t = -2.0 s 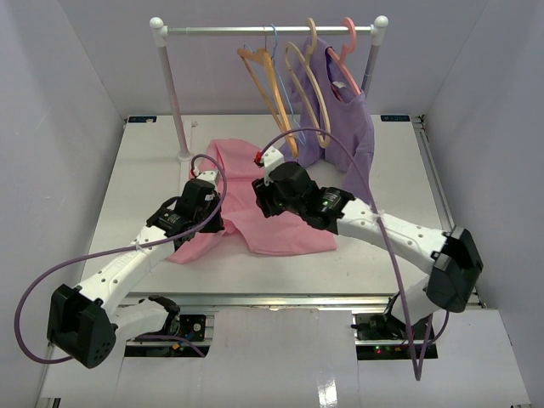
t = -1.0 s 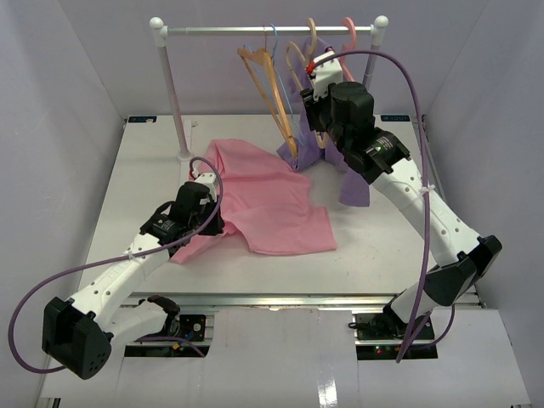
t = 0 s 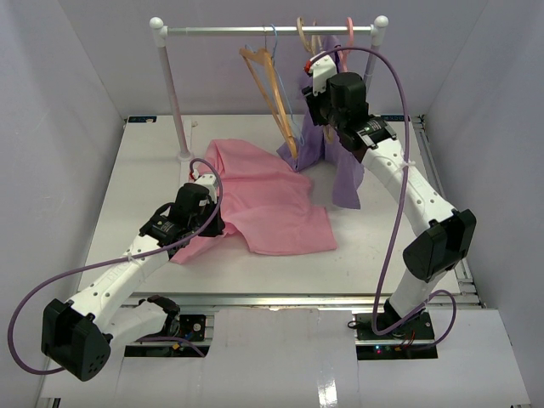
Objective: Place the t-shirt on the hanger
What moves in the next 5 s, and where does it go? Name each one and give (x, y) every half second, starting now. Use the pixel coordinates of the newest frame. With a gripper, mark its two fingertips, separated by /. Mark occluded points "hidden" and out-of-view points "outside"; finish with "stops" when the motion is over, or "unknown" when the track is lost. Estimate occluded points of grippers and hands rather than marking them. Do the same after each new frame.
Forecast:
beige plastic hanger: (320, 82) (319, 80) (307, 84) (311, 85) (312, 85) (313, 85) (314, 80) (331, 99) (333, 203) (301, 253) (300, 253)
robot's left gripper: (223, 225)/(223, 225) (223, 224)/(223, 224) (223, 224)/(223, 224) (223, 224)/(223, 224) (223, 224)/(223, 224) (223, 224)/(223, 224) (223, 224)/(223, 224) (222, 223)/(222, 223) (221, 218)/(221, 218) (224, 210)/(224, 210) (222, 211)/(222, 211)
robot's right gripper: (313, 106)/(324, 99) (314, 95)/(326, 89) (320, 93)/(329, 89) (312, 93)/(327, 87) (313, 90)/(324, 85) (313, 96)/(320, 93) (319, 87)/(320, 87) (338, 110)/(339, 110) (341, 213)/(342, 212) (317, 262)/(317, 262) (317, 265)/(317, 264)

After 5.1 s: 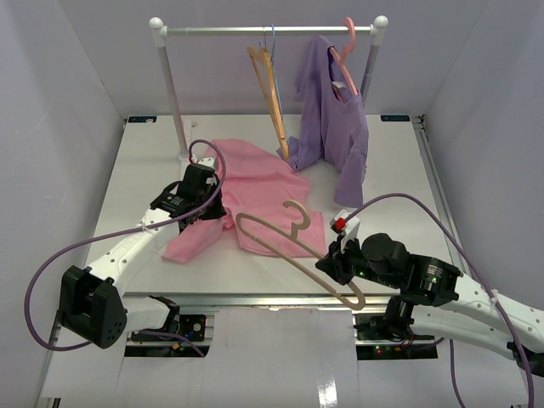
pink t-shirt: (249, 205) (249, 205) (249, 205) (249, 204) (252, 208) (239, 236) (234, 242) (234, 234) (234, 237) (231, 240) (230, 241)
beige plastic hanger: (300, 253) (292, 251) (288, 252) (278, 243) (272, 236) (260, 248) (261, 232) (267, 231) (267, 248) (262, 255) (259, 250)
robot's left gripper: (222, 211)/(222, 211) (222, 212)/(222, 212) (222, 212)/(222, 212) (234, 211)/(234, 211) (237, 210)/(237, 210) (244, 206)/(244, 206) (228, 188)/(241, 195) (236, 188)/(244, 203) (241, 218)/(240, 245) (247, 221)/(247, 244) (250, 248)/(250, 249)
robot's right gripper: (316, 264)/(317, 263) (307, 260)/(307, 259) (305, 260)/(306, 259) (294, 252)/(295, 251) (290, 252)/(291, 251) (273, 249)/(273, 248) (282, 240)/(283, 239) (288, 245)/(288, 245) (287, 255)/(288, 254) (285, 262)/(285, 261) (282, 257)/(282, 256)

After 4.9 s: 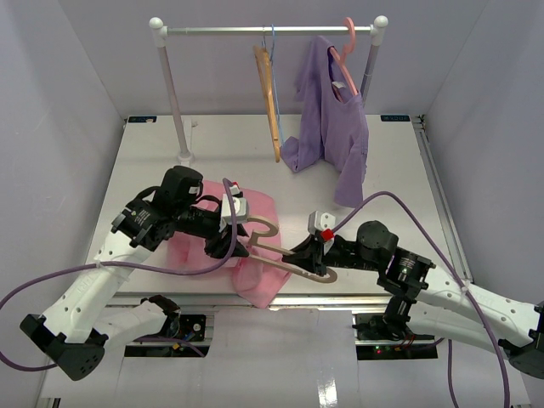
pink t-shirt: (230, 240) (227, 249) (226, 254) (226, 256) (222, 258) (219, 259) (218, 260) (218, 258) (221, 255) (224, 253) (235, 245)
beige plastic hanger: (259, 250) (258, 243) (247, 214) (243, 215) (243, 221) (243, 225) (243, 226) (243, 229) stops
robot's left gripper: (250, 241)/(249, 254) (252, 240)/(252, 241) (239, 216)/(240, 216) (238, 218)/(239, 219) (241, 227)/(241, 228) (241, 231)/(242, 232) (242, 232)/(242, 232) (240, 231)/(240, 232) (236, 240)/(237, 241) (237, 240)/(237, 241) (232, 234)/(233, 235)
robot's right gripper: (281, 257)/(282, 256) (285, 247)/(291, 231) (299, 218)/(305, 211) (257, 247)/(258, 247) (253, 243)/(259, 237) (245, 249)/(255, 237) (245, 252)/(257, 242) (278, 238)/(278, 238) (314, 225)/(314, 225) (321, 222)/(321, 222) (334, 206)/(334, 206)

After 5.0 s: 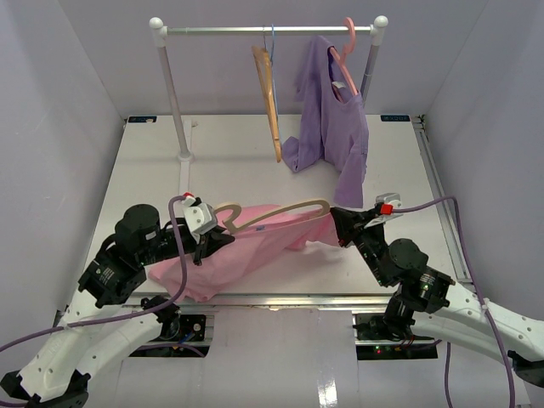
pink t-shirt: (236, 245) (246, 243) (249, 246) (252, 251) (255, 256) (258, 261) (261, 262) (284, 256) (302, 251) stops
beige plastic hanger: (241, 230) (244, 226) (247, 228) (251, 232) (255, 237) (259, 241) (261, 240) (289, 233) (312, 227) (314, 228) (316, 232)
robot's left gripper: (233, 234)/(233, 235) (236, 229)/(237, 230) (235, 226)/(235, 227) (238, 228)/(239, 229) (248, 244)/(248, 245) (254, 251)/(254, 252) (253, 236)/(258, 256) (241, 211)/(252, 223) (211, 211)/(226, 217) (225, 216)/(241, 221) (226, 206)/(226, 206)
robot's right gripper: (334, 207)/(334, 207) (326, 196)/(326, 196) (322, 204)/(322, 204) (329, 201)/(329, 200) (293, 225)/(304, 208) (251, 234)/(258, 208) (240, 223)/(241, 223) (287, 217)/(287, 216) (310, 199)/(310, 199) (311, 201)/(311, 200) (314, 205)/(315, 205)

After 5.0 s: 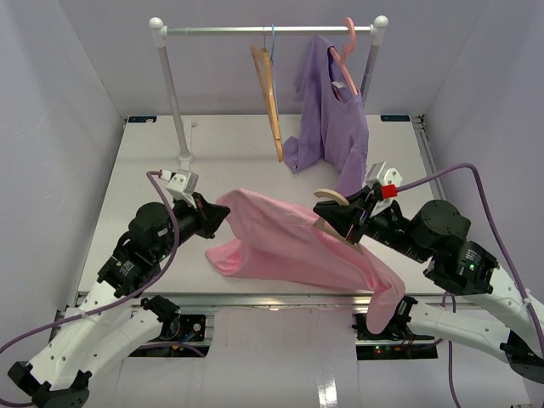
pink t-shirt: (305, 252) (308, 251) (311, 251) (310, 252) (308, 257) (309, 256) (309, 253) (298, 252) (289, 251) stops
beige plastic hanger: (316, 232) (319, 231) (324, 232) (322, 233) (320, 238) (319, 235) (316, 229) (295, 226) (278, 224) (283, 224) (285, 227)
robot's left gripper: (229, 208)/(229, 208) (221, 210)/(235, 217) (219, 211)/(234, 219) (224, 212)/(224, 212) (197, 190)/(197, 190) (195, 185)/(195, 185) (180, 183)/(200, 184) (207, 170)/(225, 187) (246, 201)/(253, 224) (239, 202)/(249, 224) (252, 206)/(256, 232)
robot's right gripper: (314, 205)/(314, 205) (316, 205)/(316, 204) (324, 205)/(324, 204) (319, 203)/(320, 202) (313, 222)/(314, 221) (313, 220)/(314, 219) (310, 197)/(311, 196) (274, 183)/(275, 182) (263, 201)/(263, 200) (281, 199)/(281, 198) (272, 202)/(272, 201)

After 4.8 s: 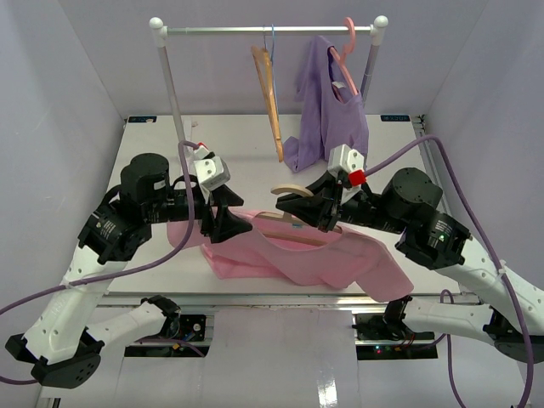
pink t-shirt: (293, 251) (289, 255) (285, 259) (286, 262) (286, 264) (289, 265) (300, 265) (307, 259) (310, 225) (306, 175) (300, 143)
beige plastic hanger: (286, 224) (284, 233) (282, 241) (280, 247) (280, 248) (288, 245) (304, 240) (322, 226) (326, 182) (319, 126) (313, 95)
robot's left gripper: (245, 203)/(253, 226) (258, 220)/(259, 241) (257, 244)/(257, 244) (254, 251)/(254, 251) (254, 250)/(254, 250) (258, 239)/(258, 249) (251, 203)/(261, 231) (228, 174)/(253, 184) (237, 200)/(261, 203) (237, 217)/(258, 220) (243, 225)/(262, 231)
robot's right gripper: (276, 201)/(276, 200) (270, 205)/(270, 204) (272, 219)/(274, 211) (298, 241)/(303, 212) (301, 253)/(302, 243) (307, 255)/(307, 254) (323, 252)/(323, 251) (343, 248)/(344, 247) (338, 205)/(340, 204) (325, 133)/(326, 132) (312, 105)/(313, 105)

